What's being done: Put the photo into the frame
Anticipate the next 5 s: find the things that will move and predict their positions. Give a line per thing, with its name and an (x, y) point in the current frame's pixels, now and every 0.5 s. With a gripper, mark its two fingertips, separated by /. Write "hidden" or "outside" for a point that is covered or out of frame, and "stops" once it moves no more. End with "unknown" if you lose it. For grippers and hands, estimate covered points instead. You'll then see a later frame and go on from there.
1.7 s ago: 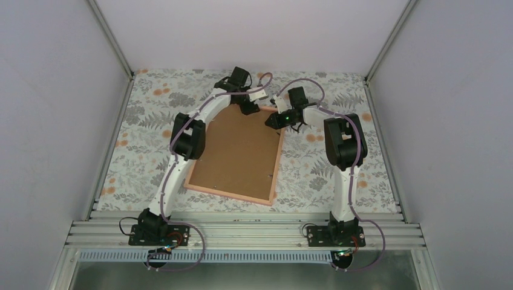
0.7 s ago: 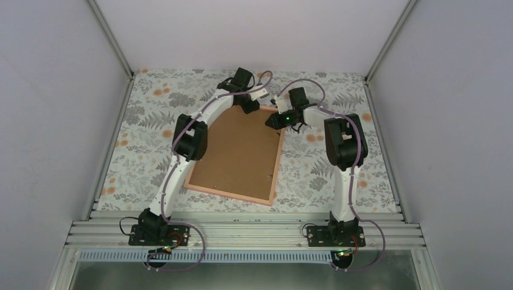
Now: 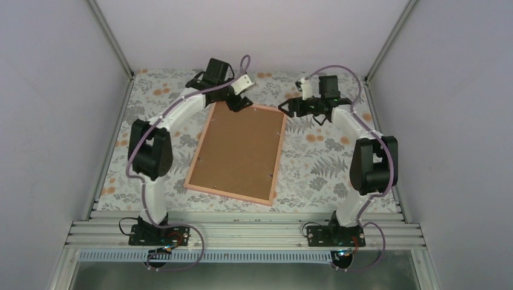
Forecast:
pink picture frame with photo: (240, 148) (240, 148) (240, 148) (240, 148) (240, 148) (240, 147) (240, 147) (240, 147) (242, 147) (246, 144) (250, 142)
robot's left gripper: (246, 92)/(252, 104) (268, 128)/(269, 137) (276, 125)/(277, 131) (278, 129)/(278, 135) (280, 130)/(280, 133) (268, 129)/(269, 141) (258, 185)/(254, 199) (258, 193)/(255, 203) (258, 197)/(257, 201) (264, 191)/(263, 195) (269, 188)/(268, 192)
robot's right gripper: (279, 107)/(291, 105) (288, 130)/(295, 131) (285, 137)/(289, 138) (284, 138)/(287, 139) (284, 138)/(286, 139) (287, 128)/(294, 130) (285, 142)/(296, 145) (285, 146)/(296, 149) (285, 150)/(294, 155) (282, 149)/(287, 159) (282, 140)/(284, 149)

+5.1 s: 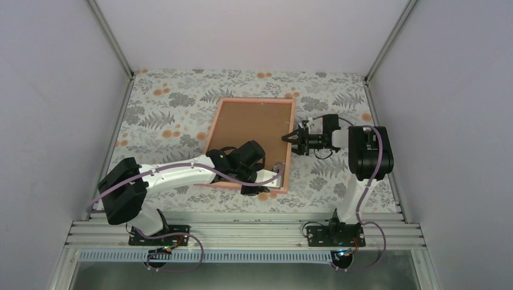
pink picture frame with photo: (251, 142) (254, 134) (263, 111) (276, 78) (288, 69) (271, 81) (247, 100) (245, 120) (238, 132) stops
robot's left gripper: (269, 186)/(269, 190) (272, 172)/(271, 182) (249, 95)/(259, 121) (197, 62)/(219, 78) (176, 58)/(201, 70) (154, 61)/(180, 68) (139, 62)/(166, 66) (137, 64)/(164, 67) (141, 73)/(167, 77) (145, 80)/(170, 86) (157, 88)/(179, 95)
robot's right gripper: (283, 138)/(284, 145) (285, 131)/(285, 134) (290, 111)/(292, 113) (304, 79)/(307, 78) (313, 71)/(317, 69) (283, 85)/(286, 80) (255, 112)/(256, 107) (244, 137)/(244, 130) (236, 163)/(237, 145) (226, 165)/(229, 140) (256, 150)/(263, 133)

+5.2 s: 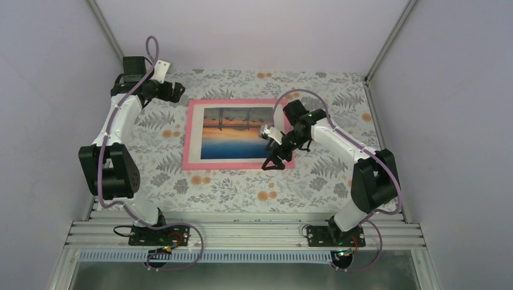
pink picture frame with photo: (238, 133) (238, 133) (238, 133) (239, 135) (242, 141) (248, 147) (251, 148) (250, 149) (245, 150) stops
robot's left gripper: (162, 82)/(184, 89) (190, 72)/(209, 79) (199, 86)/(216, 95) (200, 89)/(215, 101) (191, 109)/(205, 120) (193, 143)/(204, 159) (211, 166)/(218, 185) (227, 184)/(233, 201) (243, 164)/(247, 183) (203, 124)/(215, 140) (175, 131)/(188, 142)
robot's right gripper: (263, 168)/(267, 151) (267, 189)/(270, 177) (262, 190)/(267, 180) (262, 184)/(269, 177) (274, 158)/(286, 156) (274, 133)/(287, 132) (259, 123)/(272, 118) (239, 122)/(251, 112) (225, 121)/(235, 109) (273, 126)/(286, 117) (289, 157)/(303, 153)

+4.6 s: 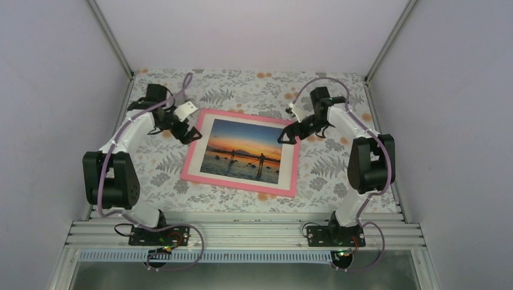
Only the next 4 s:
robot's left gripper: (188, 122)/(201, 137) (177, 133)/(188, 143) (188, 139)/(195, 145) (193, 146)/(199, 152) (194, 149)/(200, 155) (194, 150)/(200, 155) (189, 136)/(202, 148) (159, 77)/(180, 91) (148, 102)/(171, 109)
robot's right gripper: (279, 141)/(292, 134) (291, 158)/(304, 153) (291, 153)/(302, 151) (292, 148)/(302, 146) (293, 147)/(303, 145) (293, 146)/(304, 145) (295, 143)/(309, 141) (314, 111)/(329, 107) (329, 130)/(344, 130)

